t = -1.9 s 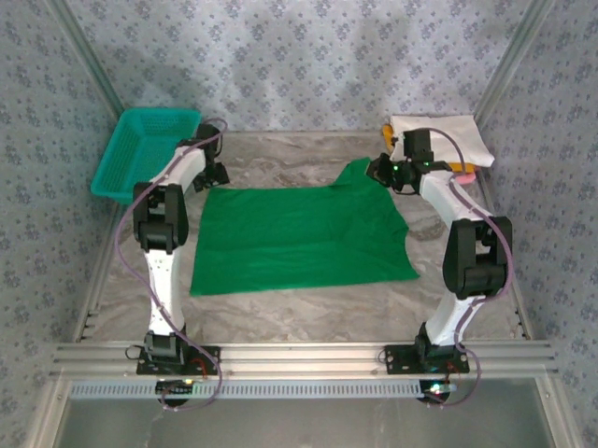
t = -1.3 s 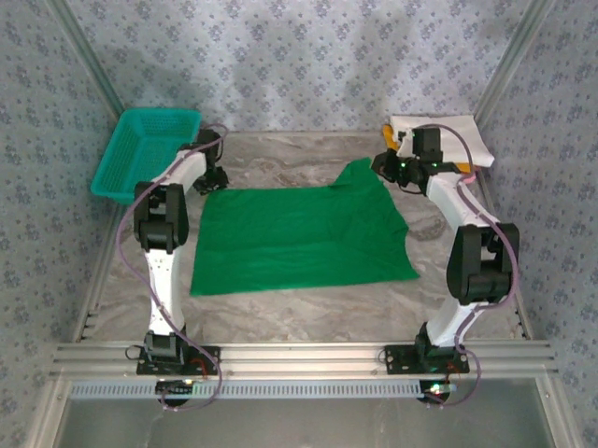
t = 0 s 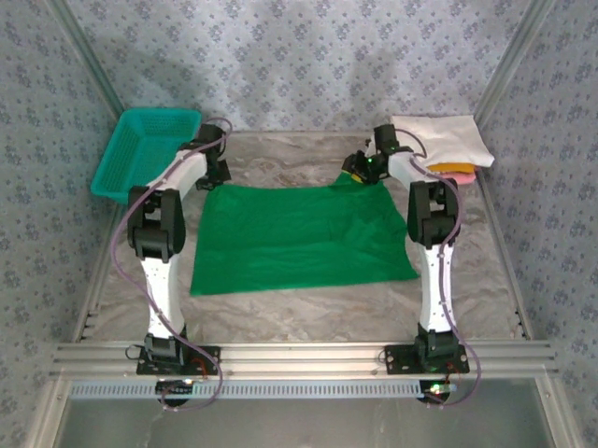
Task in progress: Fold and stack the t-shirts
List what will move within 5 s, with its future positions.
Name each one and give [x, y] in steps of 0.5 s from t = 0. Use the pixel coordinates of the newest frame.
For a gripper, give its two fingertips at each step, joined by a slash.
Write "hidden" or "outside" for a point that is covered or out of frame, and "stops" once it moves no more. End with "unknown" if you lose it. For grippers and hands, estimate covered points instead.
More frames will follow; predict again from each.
robot's left gripper: [214, 182]/[215, 182] [213, 181]/[213, 181] [210, 178]/[210, 178] [206, 183]/[206, 183] [199, 196]/[199, 196] [198, 217]/[198, 217] stops
robot's right gripper: [344, 169]/[353, 175] [345, 173]/[346, 174] [350, 163]/[350, 164] [354, 165]/[354, 166] [356, 170]/[356, 170] [357, 193]/[361, 197] [375, 160]/[382, 166] [361, 204]/[368, 212] [375, 195]/[382, 203] [372, 199]/[379, 206] [374, 195]/[376, 197]

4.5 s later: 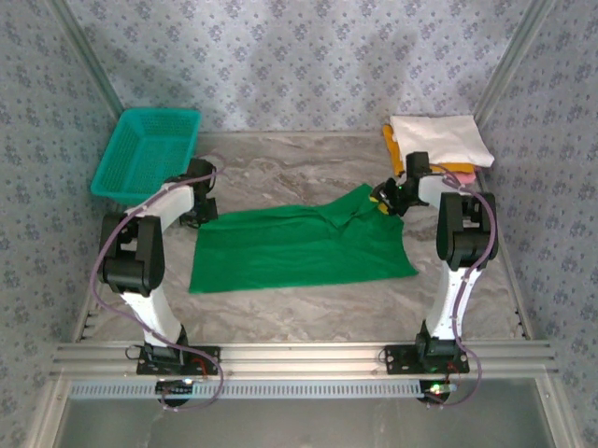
green t-shirt: [307, 245] [307, 245] [307, 245] [307, 245] [306, 242] [305, 237] [302, 234] [301, 231] [306, 244] [307, 247] [307, 250]
robot's left gripper: [200, 219]/[200, 219] [201, 216]/[201, 216] [201, 216]/[201, 216] [201, 215]/[201, 215] [200, 210]/[200, 210] [197, 202]/[197, 202] [196, 192]/[196, 192] [194, 189]/[194, 189] [194, 213]/[194, 213] [191, 217]/[192, 217] [183, 236]/[195, 235]
robot's right gripper: [372, 199]/[379, 206] [374, 195]/[376, 197] [371, 197]/[375, 201] [373, 199]/[373, 199] [379, 178]/[380, 179] [392, 170]/[392, 170] [394, 169]/[395, 170] [392, 163]/[392, 163] [391, 185]/[391, 186] [392, 191]/[392, 191] [392, 211]/[393, 215]

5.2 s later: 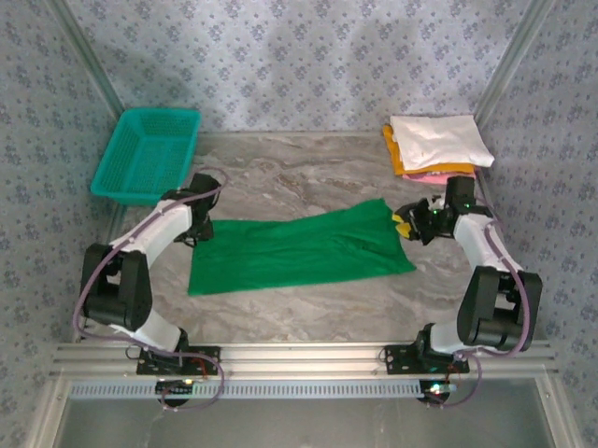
robot's left gripper: [182, 236]/[196, 235] [246, 213]/[261, 216] [245, 225]/[260, 229] [239, 234]/[254, 237] [238, 233]/[253, 236] stops
robot's right gripper: [394, 218]/[397, 227] [361, 212]/[368, 218] [355, 244]/[361, 249] [354, 242]/[357, 244] [357, 243]/[357, 243] [356, 241]/[356, 242] [353, 240]/[354, 240] [356, 249]/[365, 255] [385, 246]/[392, 254] [376, 241]/[383, 249] [377, 245]/[378, 246]

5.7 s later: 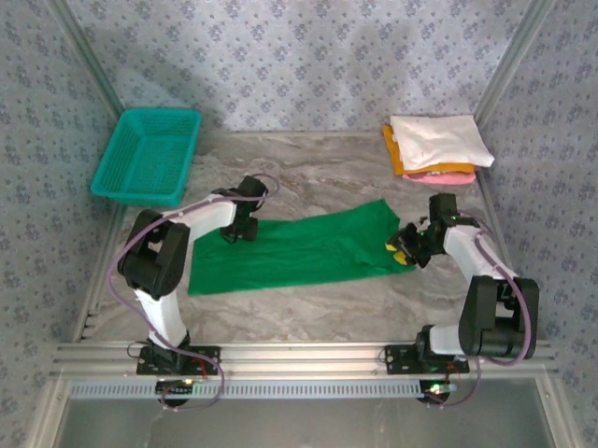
green t-shirt: [307, 250] [301, 245] [295, 241] [294, 243] [295, 247] [295, 246] [294, 237] [293, 228] [291, 220] stops
robot's left gripper: [232, 231]/[246, 234] [221, 224]/[229, 224] [219, 242]/[225, 242] [243, 272]/[249, 270] [227, 283]/[234, 280] [262, 228]/[262, 228] [255, 249]/[255, 249] [257, 240]/[257, 240] [246, 232]/[247, 232] [243, 268]/[243, 268] [244, 276]/[244, 276]
robot's right gripper: [388, 247]/[395, 256] [373, 242]/[374, 243] [361, 230]/[362, 230] [338, 186]/[339, 186] [331, 153]/[331, 153] [347, 191]/[348, 191] [341, 190]/[341, 190] [319, 170]/[319, 170] [329, 142]/[331, 143] [315, 177]/[315, 177] [318, 187]/[318, 187]

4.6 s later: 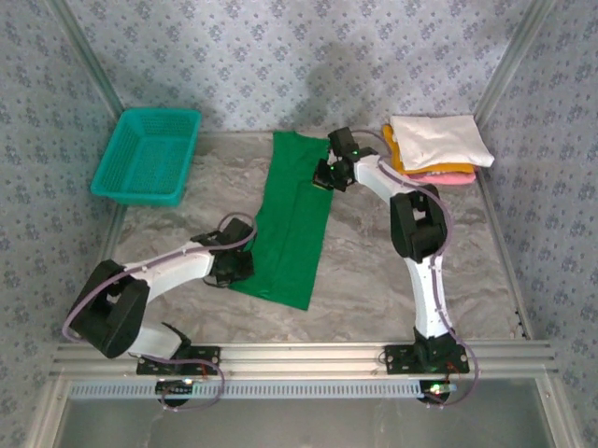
green t-shirt: [291, 220] [292, 215] [297, 206] stops
robot's left gripper: [242, 274]/[242, 274] [248, 273]/[248, 273] [261, 258]/[261, 258] [237, 260]/[244, 257] [243, 266]/[255, 259] [248, 264]/[259, 259] [261, 267]/[262, 267] [260, 266]/[260, 265] [259, 266]/[260, 266] [261, 265]/[261, 264] [257, 286]/[258, 286]
robot's right gripper: [316, 183]/[317, 183] [318, 182]/[319, 182] [323, 172]/[324, 172] [334, 171]/[341, 175] [332, 260]/[341, 265] [329, 263]/[338, 268] [329, 264]/[338, 270] [317, 272]/[329, 279] [320, 279]/[322, 281] [323, 263]/[324, 263] [332, 284]/[333, 285]

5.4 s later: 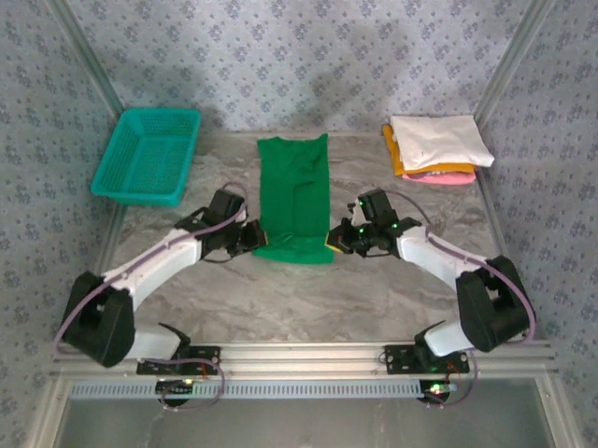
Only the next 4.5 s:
green t-shirt: [294, 202] [293, 195] [293, 190] [293, 188] [293, 188] [293, 194] [293, 201] [291, 204] stops
robot's left gripper: [263, 242]/[263, 242] [264, 209]/[265, 209] [263, 197]/[263, 197] [256, 182]/[270, 180] [257, 186]/[263, 186] [271, 216]/[271, 215] [271, 230]/[271, 230] [269, 224]/[270, 224] [279, 240]/[279, 240] [242, 237]/[252, 234]
robot's right gripper: [326, 244]/[327, 244] [324, 203]/[324, 203] [323, 192]/[323, 192] [317, 167]/[326, 174] [325, 179]/[326, 180] [305, 211]/[305, 211] [310, 227]/[311, 228] [310, 224]/[310, 224] [304, 238]/[305, 239] [330, 229]/[333, 231]

